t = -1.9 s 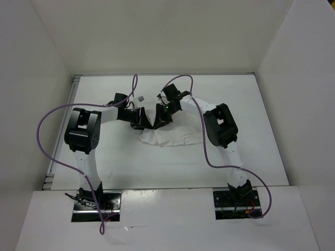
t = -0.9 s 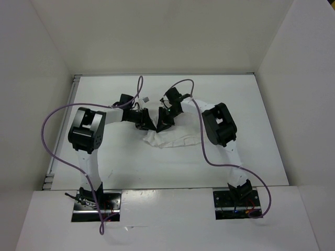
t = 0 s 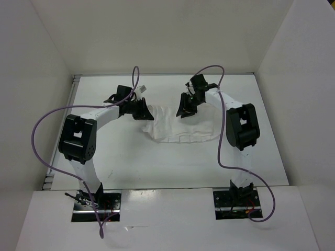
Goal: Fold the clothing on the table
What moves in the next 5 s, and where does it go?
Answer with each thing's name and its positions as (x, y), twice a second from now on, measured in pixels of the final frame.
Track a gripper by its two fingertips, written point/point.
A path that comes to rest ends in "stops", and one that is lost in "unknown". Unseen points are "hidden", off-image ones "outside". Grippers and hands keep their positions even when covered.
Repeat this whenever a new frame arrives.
white pleated skirt: (182, 124) (181, 125) (178, 128) (176, 131) (175, 132) (173, 132) (172, 131) (171, 130) (176, 124) (182, 118) (199, 126)
robot's left gripper: (154, 119)/(154, 119) (153, 118)/(153, 118) (169, 113)/(169, 113) (173, 114)/(173, 114) (169, 115)/(173, 114) (169, 111)/(175, 108) (142, 109)/(148, 107) (138, 116)/(144, 113) (136, 119)/(142, 115) (135, 119)/(141, 116) (139, 120)/(142, 118)
robot's right gripper: (177, 116)/(180, 117) (179, 118)/(181, 119) (165, 121)/(167, 122) (164, 121)/(166, 122) (179, 118)/(182, 120) (180, 120)/(186, 123) (176, 117)/(183, 120) (166, 128)/(166, 128) (164, 113)/(164, 113) (179, 107)/(179, 107) (194, 118)/(194, 118)

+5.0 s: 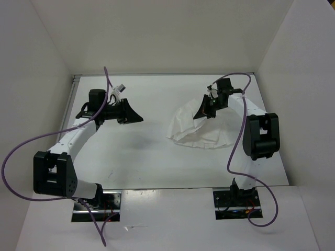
white pleated skirt: (200, 127) (200, 125) (199, 121) (197, 120) (196, 119) (197, 120) (198, 121) (198, 122) (195, 126) (190, 132) (185, 138)
robot's left gripper: (142, 120)/(143, 119) (166, 131)/(170, 132) (182, 133)/(182, 133) (177, 128)/(177, 128) (180, 116)/(180, 116) (181, 115)/(181, 115) (181, 118)/(181, 118) (178, 122)/(178, 122) (177, 123)/(177, 123) (177, 123)/(177, 123) (174, 124)/(174, 124)
robot's right gripper: (194, 118)/(194, 118) (176, 105)/(176, 105) (169, 101)/(169, 101) (171, 99)/(171, 99) (176, 104)/(176, 104) (178, 103)/(178, 103) (178, 101)/(178, 101) (180, 99)/(180, 99) (194, 107)/(194, 107) (199, 123)/(199, 123) (196, 129)/(196, 129)

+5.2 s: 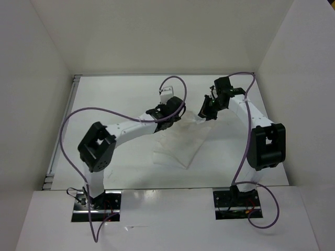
white pleated skirt: (183, 140) (183, 134) (184, 127) (188, 152) (188, 156) (190, 162) (192, 171) (191, 170) (179, 153) (175, 144) (172, 135)
robot's left gripper: (171, 114)/(175, 113) (163, 125)/(166, 125) (162, 127)/(165, 127) (163, 128)/(167, 127) (165, 125)/(169, 124) (165, 122)/(168, 121) (170, 125)/(176, 125) (173, 129)/(179, 129) (160, 117)/(167, 117) (155, 112)/(166, 113) (157, 115)/(168, 116)
robot's right gripper: (196, 120)/(196, 120) (193, 114)/(193, 114) (183, 99)/(183, 99) (186, 135)/(186, 135) (183, 133)/(183, 133) (192, 163)/(195, 164) (202, 153)/(202, 153) (203, 168)/(203, 168) (182, 151)/(182, 151) (175, 116)/(176, 117) (185, 115)/(187, 116)

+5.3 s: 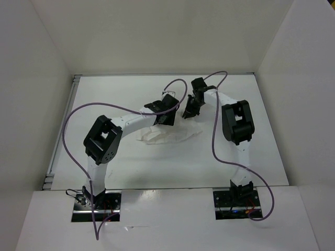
white pleated skirt: (170, 130) (168, 128) (166, 126) (161, 126) (158, 127) (156, 125) (161, 124) (163, 123) (164, 124) (161, 125) (159, 123)
robot's left gripper: (159, 120)/(170, 122) (161, 126)/(161, 126) (155, 105)/(155, 105) (115, 120)/(127, 118) (112, 117)/(128, 114) (123, 108)/(138, 106) (120, 117)/(132, 113) (127, 121)/(137, 116) (137, 126)/(141, 123) (138, 125)/(138, 125) (134, 121)/(134, 121)
robot's right gripper: (183, 117)/(185, 118) (184, 119)/(185, 120) (184, 119)/(185, 120) (187, 120)/(189, 121) (168, 123)/(170, 124) (179, 130)/(181, 130) (186, 125)/(188, 125) (186, 120)/(188, 121) (182, 124)/(184, 124) (180, 125)/(182, 126) (169, 101)/(169, 101)

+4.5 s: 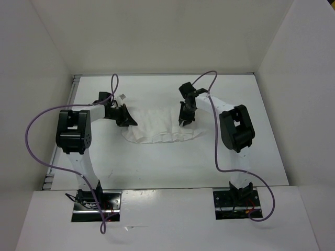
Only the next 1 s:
robot's right gripper: (180, 124)/(183, 125) (168, 101)/(168, 101) (158, 105)/(158, 105)

